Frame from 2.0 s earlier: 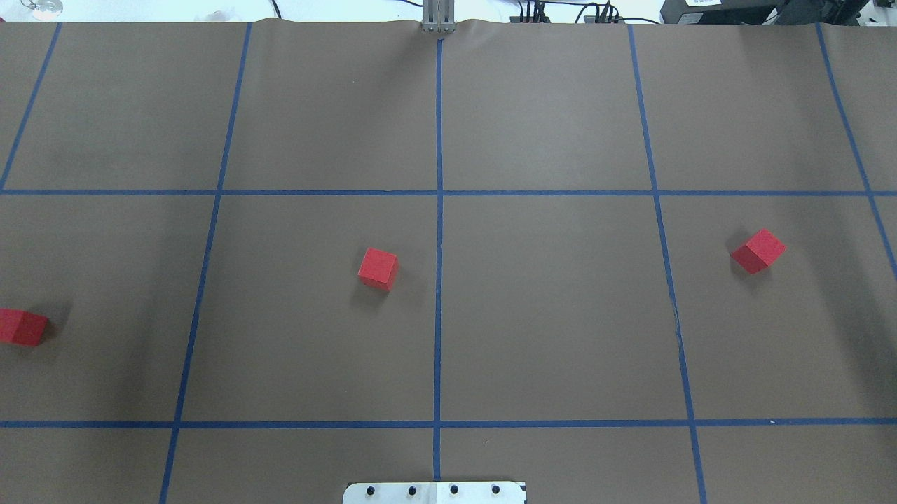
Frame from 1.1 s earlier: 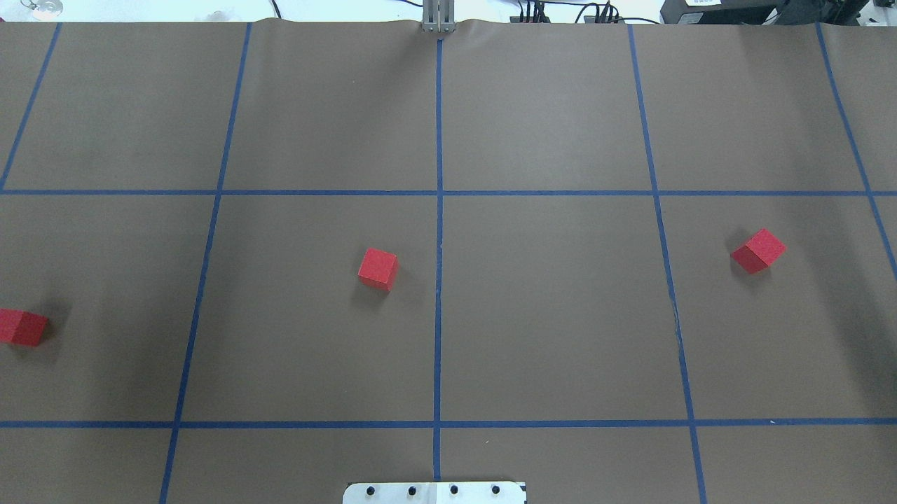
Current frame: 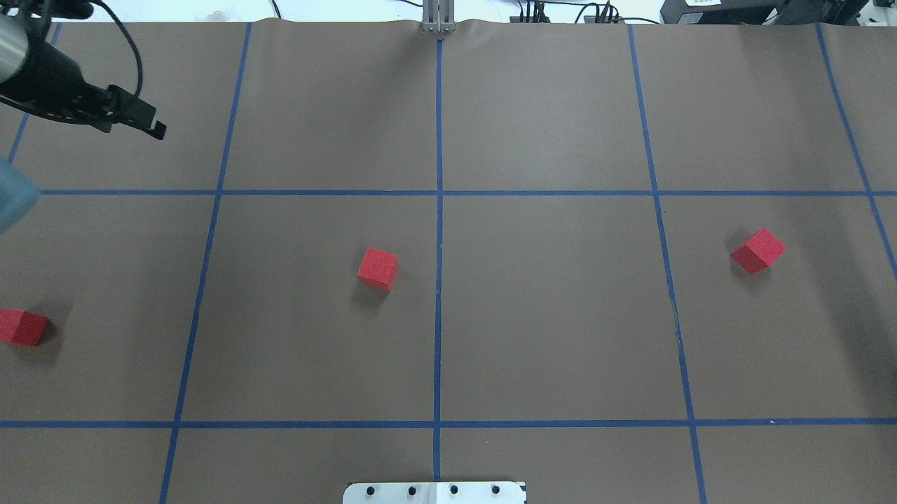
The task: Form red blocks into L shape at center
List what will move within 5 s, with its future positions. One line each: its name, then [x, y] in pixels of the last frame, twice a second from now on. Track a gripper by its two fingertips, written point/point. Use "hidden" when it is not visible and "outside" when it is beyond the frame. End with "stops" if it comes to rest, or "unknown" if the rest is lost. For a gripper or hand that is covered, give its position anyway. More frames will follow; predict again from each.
red cube: [377, 269] [377, 269] [377, 269] [377, 269] [377, 269] [377, 269] [382, 269] [407, 243] [431, 223] [435, 220] hidden
robot's left gripper: [115, 127]/[164, 134] [257, 182]/[310, 188] [325, 221]/[377, 231] [347, 232]/[398, 242] [353, 246]/[403, 257] [353, 258]/[402, 270] [365, 268]/[400, 276] [390, 246]/[419, 251] [418, 221]/[447, 224] [417, 219]/[445, 222] [425, 220]/[453, 222]

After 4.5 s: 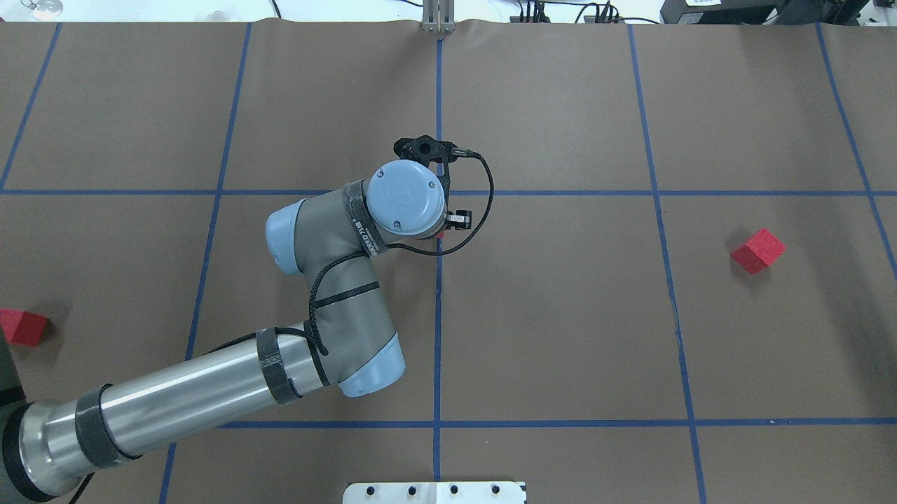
robot's left gripper: [417, 219]/[445, 222] [424, 220]/[453, 222] [425, 223]/[453, 225] [418, 222]/[458, 225] [415, 190]/[467, 191] [357, 132]/[411, 129] [198, 123]/[253, 127] [140, 144]/[194, 149] stops
robot's right gripper: outside outside outside outside outside [888, 178]/outside [817, 183]/[866, 179] [749, 205]/[801, 196] [745, 231]/[790, 211] [756, 245]/[791, 217] [747, 256]/[780, 227]

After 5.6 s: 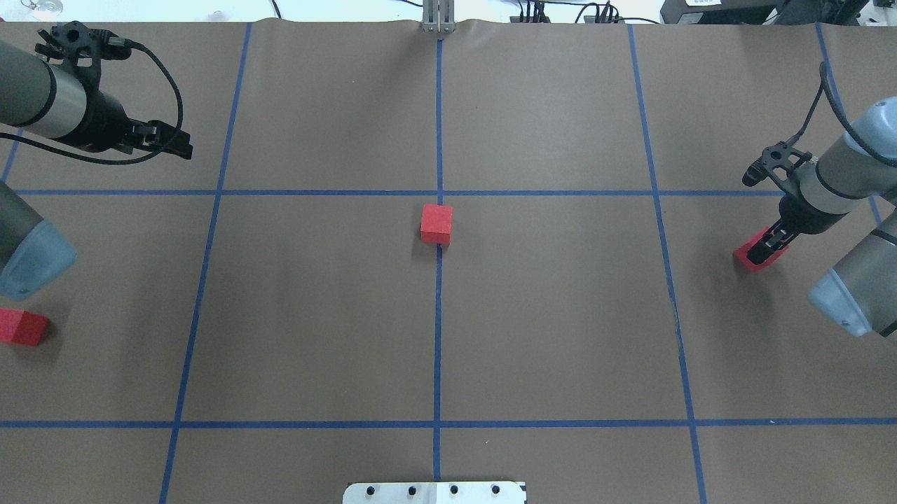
red cube: [761, 249] [742, 235] [648, 204] [528, 240] [447, 258] [439, 256] [437, 254] [435, 251] [437, 245] stops
robot's left gripper: [135, 147]/[189, 153] [134, 152]/[188, 157] [115, 159]/[170, 163] [95, 170]/[149, 174] [90, 173]/[143, 177] [85, 174]/[139, 178] stops
robot's right gripper: [751, 260]/[780, 235] [736, 248]/[755, 230] [641, 208]/[663, 193] [513, 242]/[543, 234] [429, 260]/[461, 255] [411, 269]/[443, 264] [414, 261]/[444, 258] [421, 253]/[451, 250] [422, 247]/[452, 245] stops

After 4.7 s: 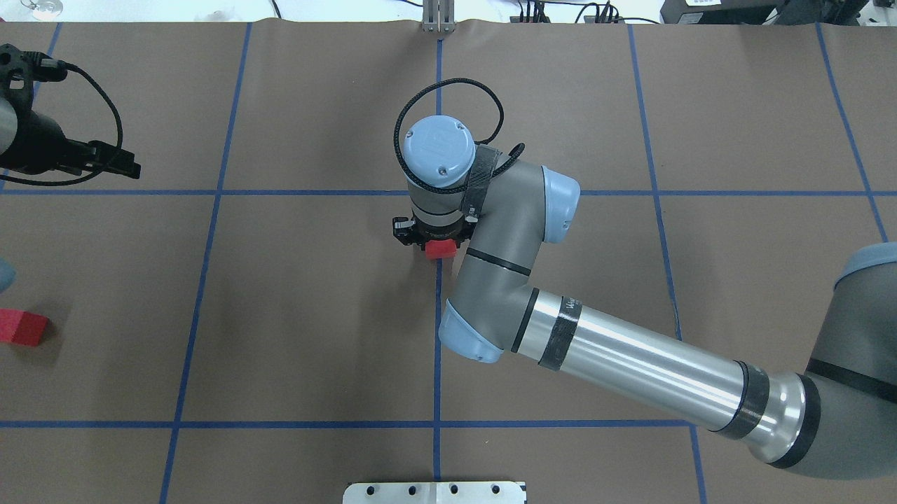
robot's left gripper: [83, 168]/[137, 172] [84, 168]/[138, 172] [83, 169]/[137, 172] [56, 186]/[111, 190] outside/[35, 254] outside outside outside/[8, 308] outside/[23, 323] outside/[34, 328] outside/[35, 328]
robot's right gripper: [426, 246]/[456, 243] [428, 246]/[458, 243] [415, 243]/[466, 239] [417, 211]/[469, 209] [465, 161]/[517, 163] [499, 153]/[551, 155] [509, 157]/[560, 158] stops

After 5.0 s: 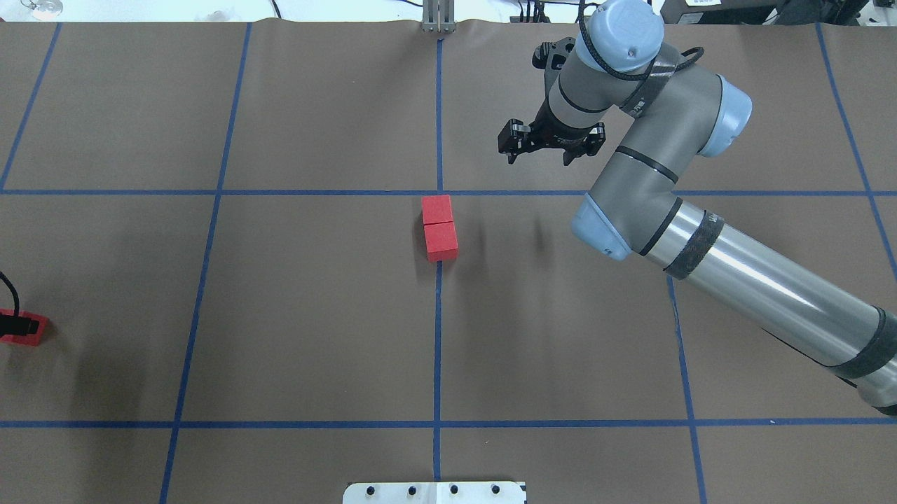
red cube: [21, 328] [27, 312] [40, 293] [111, 240] [185, 196] [275, 189] [348, 182] [372, 188] [385, 200] [399, 206] [404, 210]
robot's left gripper: outside/[35, 328] [2, 321]/[32, 325] [17, 289]/[50, 292] [87, 232]/[123, 226] [173, 196]/[202, 179] [260, 198]/[279, 173] [350, 195]/[357, 169] [367, 201]/[368, 176] [385, 217]/[385, 192] [399, 219]/[400, 193] [402, 222]/[403, 197]
robot's right gripper: [512, 159]/[563, 161] [513, 160]/[563, 161] [516, 157]/[566, 158] [565, 149]/[616, 148] [643, 139]/[693, 135] [684, 143]/[732, 134] [695, 150]/[743, 141] stops

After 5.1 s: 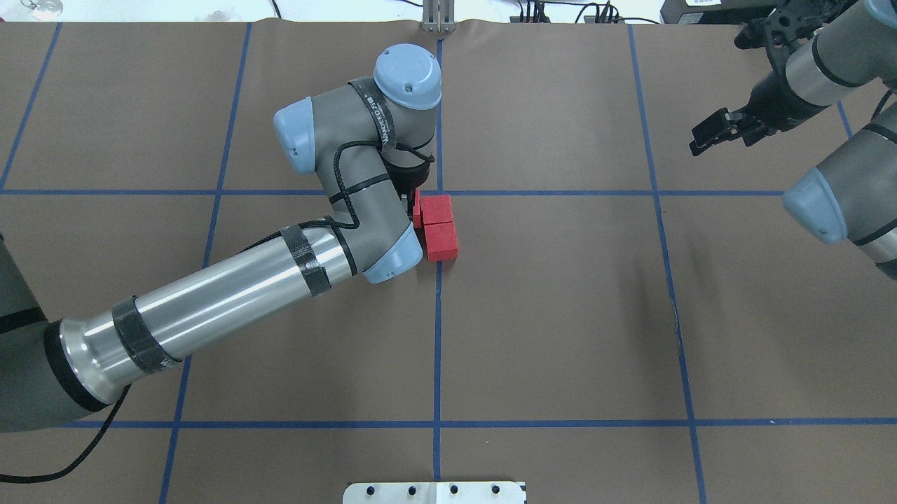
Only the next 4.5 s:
robot's left gripper: [403, 222]/[404, 197] [404, 227]/[405, 201] [405, 230]/[406, 197] [400, 230]/[402, 187] [360, 211]/[367, 169] [299, 165]/[327, 128] [186, 106]/[238, 89] [42, 102]/[101, 103] outside outside
robot's right gripper: [694, 150]/[742, 141] [693, 150]/[742, 140] [692, 149]/[741, 139] [691, 147]/[740, 138] [700, 135]/[750, 128] [709, 130]/[760, 121] [741, 120]/[795, 111] [806, 132]/[860, 123] [889, 162]/outside outside

